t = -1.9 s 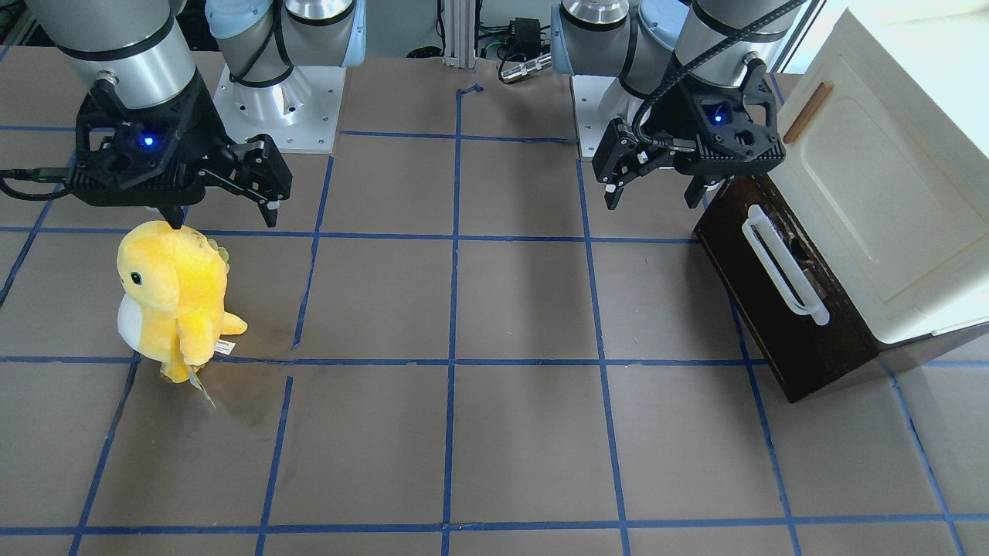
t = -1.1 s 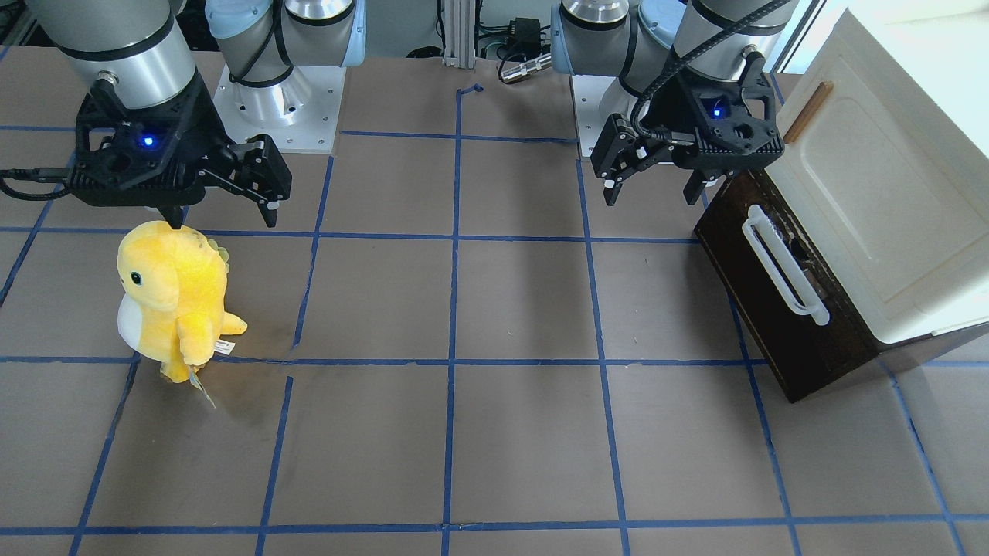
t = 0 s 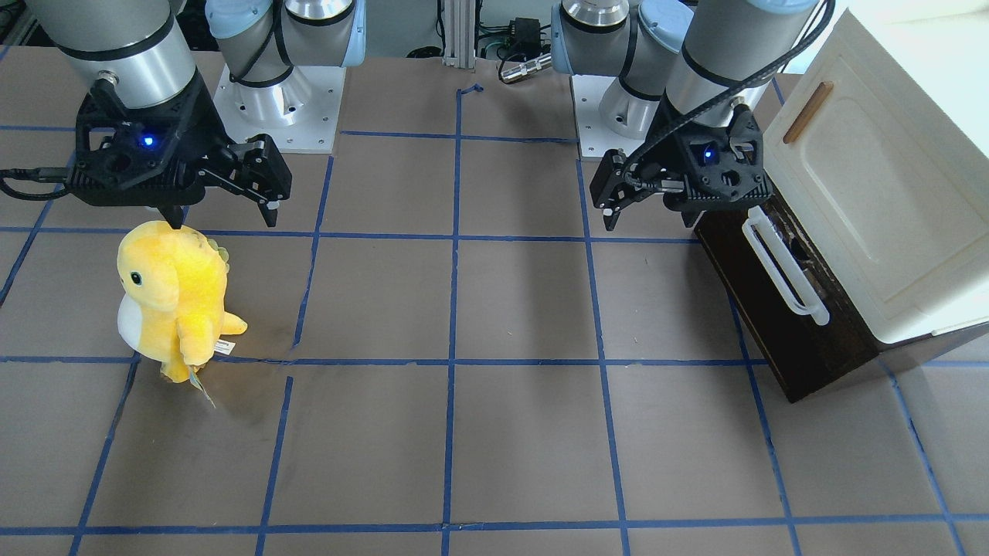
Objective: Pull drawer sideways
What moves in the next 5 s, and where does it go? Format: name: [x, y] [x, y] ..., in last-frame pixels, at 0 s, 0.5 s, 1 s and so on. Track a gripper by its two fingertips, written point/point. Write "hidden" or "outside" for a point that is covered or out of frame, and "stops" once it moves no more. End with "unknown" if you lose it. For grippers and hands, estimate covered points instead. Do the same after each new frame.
robot's left gripper: [682, 220]/[610, 224] [681, 249]/[614, 257] [703, 246]/[645, 258] [744, 246]/[694, 263] [775, 262]/[731, 276] [790, 271]/[747, 284] [802, 270]/[759, 283] [797, 268]/[764, 278] [796, 266]/[765, 279] [795, 265]/[765, 279] [784, 269]/[774, 273]

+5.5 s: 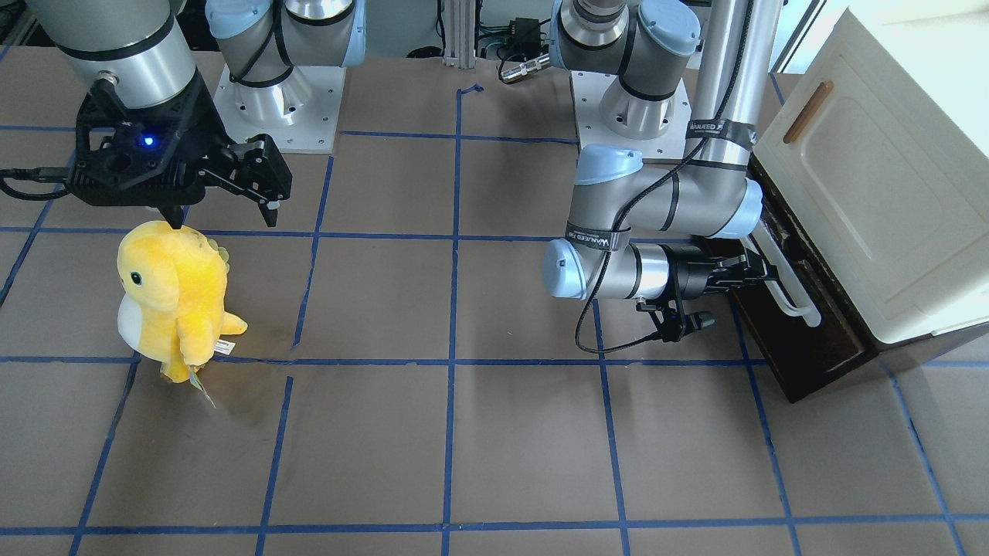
dark wooden drawer with white handle: [828, 266] [822, 268] [815, 270] [809, 272] [800, 273] [794, 275] [788, 276] [782, 278] stops
robot's left gripper: [776, 271]/[766, 276] [770, 274]/[760, 279] [763, 278]/[754, 283] [755, 281]/[746, 285] [747, 283]/[738, 287] [739, 284]/[730, 288] [731, 286]/[723, 290] [726, 287]/[718, 291] [723, 289]/[714, 293] [725, 286]/[705, 296] [723, 265]/[675, 286]

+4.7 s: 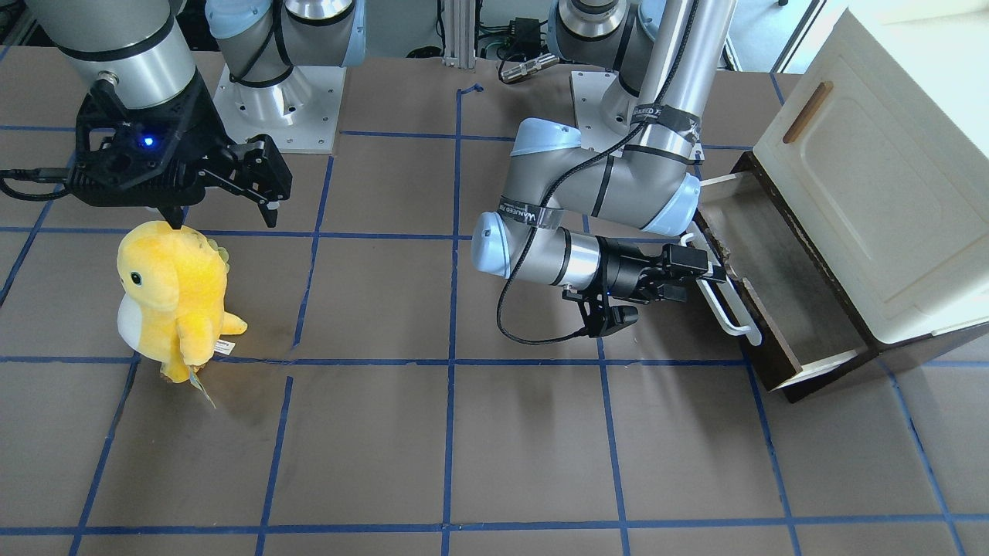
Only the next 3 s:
robot's left gripper: [724, 276]/[690, 294] [720, 251]/[662, 271] [717, 193]/[640, 207] [689, 161]/[612, 167] [686, 175]/[609, 179] stops

